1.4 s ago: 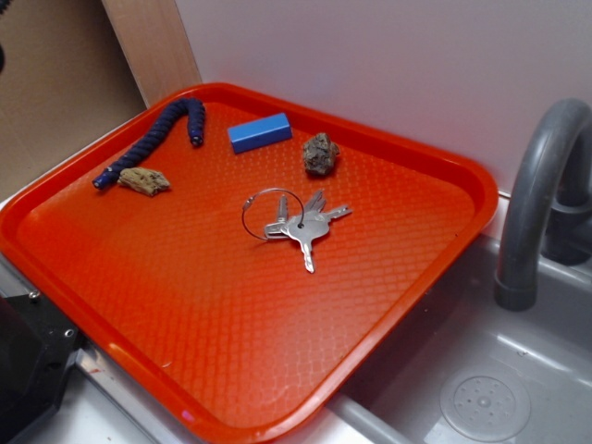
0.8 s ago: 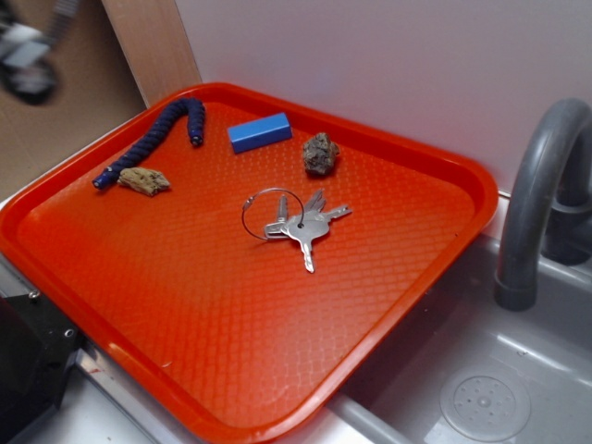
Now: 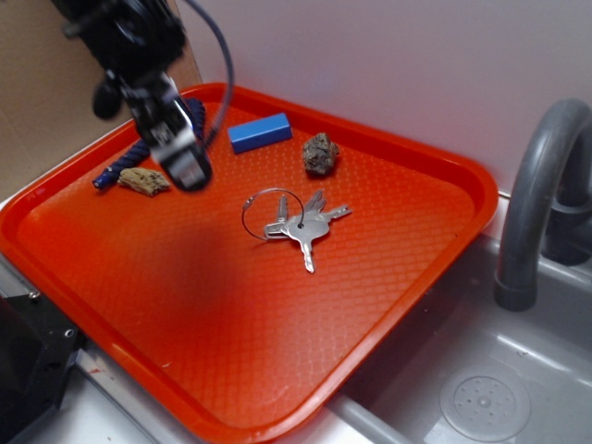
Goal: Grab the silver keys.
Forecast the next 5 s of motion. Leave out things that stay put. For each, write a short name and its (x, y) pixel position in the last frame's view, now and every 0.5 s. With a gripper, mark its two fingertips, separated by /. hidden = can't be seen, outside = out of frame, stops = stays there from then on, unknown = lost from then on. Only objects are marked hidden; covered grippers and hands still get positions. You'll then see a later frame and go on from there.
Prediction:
silver keys on a ring: (298, 223) (335, 191) (344, 176) (344, 176) (344, 176) (344, 176) (344, 176) (344, 176) (334, 174) (322, 171) (183, 128)
robot's right gripper: (191, 135)/(206, 170) (281, 188)/(305, 227) (290, 186)/(303, 204) (233, 130)/(241, 138) (243, 111)/(265, 133) (298, 115)/(329, 149) (289, 121)/(321, 150) (312, 148)/(341, 181) (316, 159)/(331, 175) (298, 158)/(308, 168) (144, 87)/(164, 86)

